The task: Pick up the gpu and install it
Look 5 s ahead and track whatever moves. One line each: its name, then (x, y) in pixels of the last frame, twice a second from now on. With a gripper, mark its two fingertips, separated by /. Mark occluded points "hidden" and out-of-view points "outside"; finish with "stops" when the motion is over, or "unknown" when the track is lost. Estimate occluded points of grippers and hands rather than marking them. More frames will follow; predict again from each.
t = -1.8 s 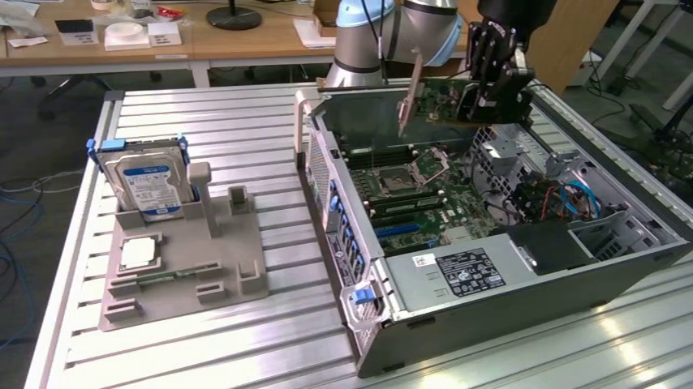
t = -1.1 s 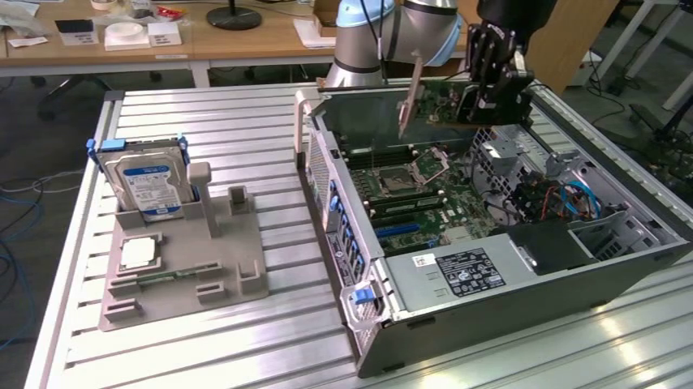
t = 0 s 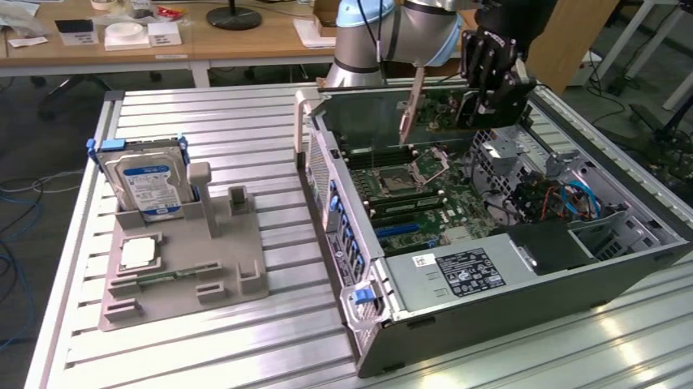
green graphics card: (463, 109) (463, 112) (462, 114) (461, 117) (460, 120) (457, 123) (454, 129) (451, 133) (447, 138) (442, 143) (438, 147)
gripper: (468, 118)/(474, 126) (466, 120)/(473, 128) (466, 121)/(473, 130) (465, 123)/(472, 131) (463, 125)/(471, 134) (461, 130)/(468, 138) (458, 134)/(465, 143) (457, 139)/(463, 148) (452, 143)/(458, 151) (449, 147)/(455, 156) (445, 152)/(451, 161)

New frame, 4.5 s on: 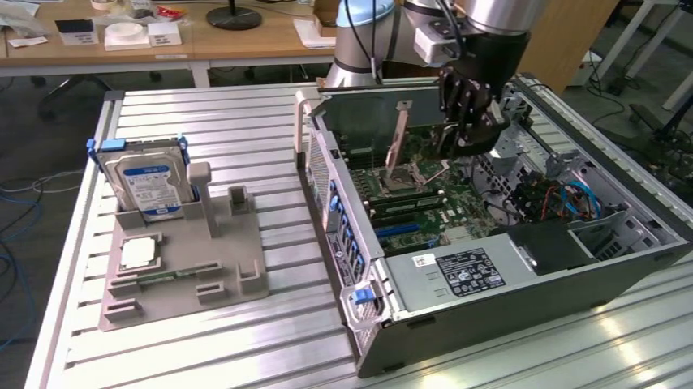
green graphics card: (442, 143) (438, 147) (435, 152) (432, 156) (429, 161) (426, 165) (423, 169) (421, 173) (419, 176) (418, 179) (416, 182)
gripper: (449, 147)/(455, 156) (445, 152)/(451, 161) (442, 157)/(448, 165) (439, 162)/(445, 170) (437, 166)/(442, 174) (433, 170)/(438, 178) (431, 174)/(436, 182) (427, 177)/(432, 185) (428, 181)/(433, 190) stops

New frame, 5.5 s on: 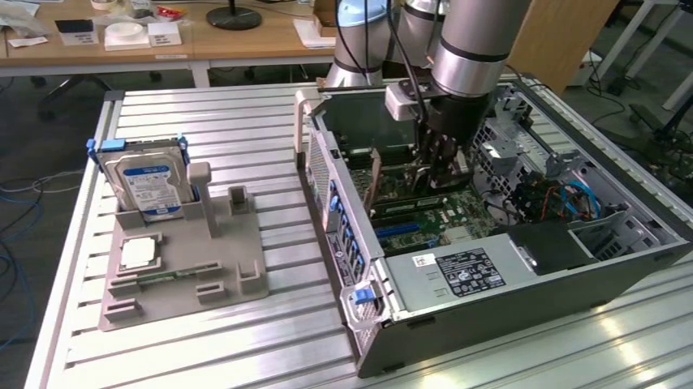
green graphics card: (414, 184) (412, 186) (411, 189) (410, 192) (409, 194) (408, 196) (406, 199) (403, 202) (401, 205) stops
gripper: (424, 186)/(429, 195) (421, 188)/(426, 197) (418, 190)/(423, 199) (418, 193)/(422, 202) (418, 195)/(422, 204) (416, 198)/(420, 207) (415, 201)/(419, 210) (412, 204)/(417, 213) (410, 207)/(415, 216) (409, 210)/(413, 219) (407, 212)/(411, 221)

